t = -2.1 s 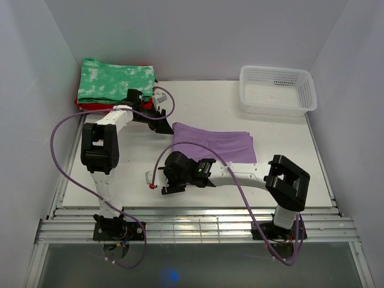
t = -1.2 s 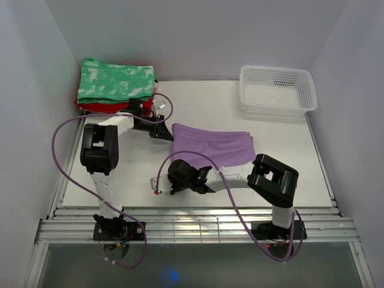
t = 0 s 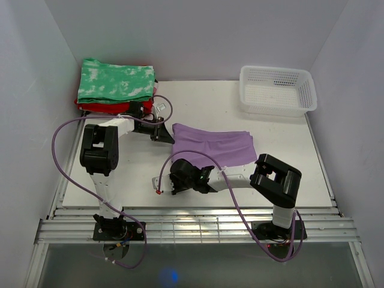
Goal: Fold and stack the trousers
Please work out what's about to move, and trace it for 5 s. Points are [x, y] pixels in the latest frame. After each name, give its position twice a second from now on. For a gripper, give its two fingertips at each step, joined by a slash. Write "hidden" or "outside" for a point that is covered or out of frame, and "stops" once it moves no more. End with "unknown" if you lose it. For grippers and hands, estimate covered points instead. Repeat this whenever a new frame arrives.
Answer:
purple trousers: [212, 155] [214, 153] [213, 154] [212, 156] [212, 156] [212, 157] [209, 154] [208, 154] [208, 153] [206, 151] [204, 152]
robot's left gripper: [175, 142]/[175, 142] [176, 135]/[176, 135] [176, 125]/[177, 125] [169, 115]/[172, 115] [159, 123]/[163, 124] [188, 158]/[192, 156] [170, 134]/[175, 133] [145, 137]/[152, 132] [147, 164]/[155, 154] [156, 164]/[164, 153] [176, 163]/[182, 151]
robot's right gripper: [175, 181]/[175, 181] [177, 178]/[177, 178] [177, 179]/[177, 179] [176, 193]/[173, 176] [188, 161]/[191, 141] [227, 164]/[234, 158] [222, 164]/[229, 158] [189, 177]/[191, 159] [187, 173]/[187, 172] [183, 166]/[183, 165] [176, 164]/[176, 164]

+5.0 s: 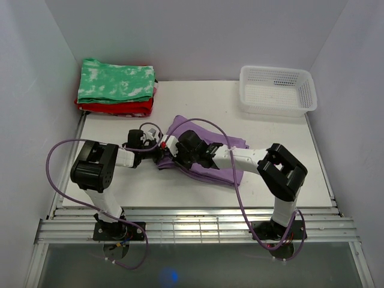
purple trousers: [203, 152] [197, 128] [185, 100] [169, 78] [158, 71] [153, 65] [152, 58] [152, 53] [150, 51] [115, 61] [114, 74]
robot's left gripper: [176, 163]/[182, 151] [182, 150]/[182, 150] [173, 97]/[173, 97] [163, 71]/[163, 71] [153, 67]/[153, 67] [143, 54]/[143, 54] [138, 49]/[138, 49] [141, 46]/[141, 46] [137, 44]/[137, 44] [91, 60]/[91, 60] [96, 89]/[101, 88]
robot's right gripper: [176, 164]/[176, 164] [174, 168]/[178, 158] [214, 142]/[224, 128] [217, 148]/[226, 134] [217, 148]/[227, 135] [217, 148]/[227, 135] [217, 149]/[227, 135] [217, 149]/[227, 135] [217, 149]/[227, 135] [217, 149]/[227, 136] [218, 152]/[227, 138]

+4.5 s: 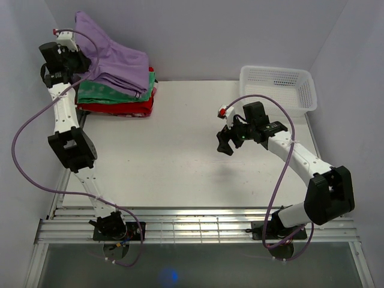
purple trousers: [112, 63] [114, 75] [114, 82] [110, 87] [105, 90] [104, 90] [105, 90] [106, 90] [108, 89] [110, 87] [112, 86]
robot's left gripper: [91, 60]/[91, 60] [96, 89]/[101, 88] [83, 81]/[98, 80] [61, 58]/[79, 57] [123, 78]/[132, 79] [135, 84]/[147, 88] [61, 67]/[80, 67] [68, 87]/[85, 87] [76, 83]/[76, 83] [80, 68]/[80, 68] [75, 72]/[83, 73]
robot's right gripper: [217, 149]/[227, 136] [218, 152]/[227, 138] [219, 153]/[228, 140] [220, 153]/[228, 140] [221, 156]/[229, 142] [221, 156]/[230, 143] [221, 157]/[230, 144] [221, 159]/[230, 146] [221, 159]/[229, 147] stops

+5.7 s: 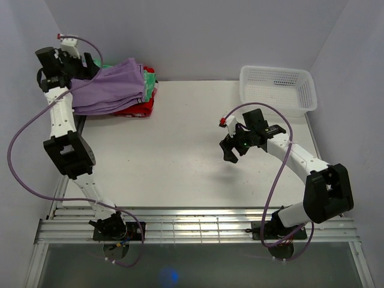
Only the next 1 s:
robot's left gripper: [85, 65]/[100, 68] [139, 97]/[148, 98] [123, 74]/[138, 77]
robot's right gripper: [224, 158]/[234, 146] [229, 160]/[239, 147] [243, 143]/[256, 132]

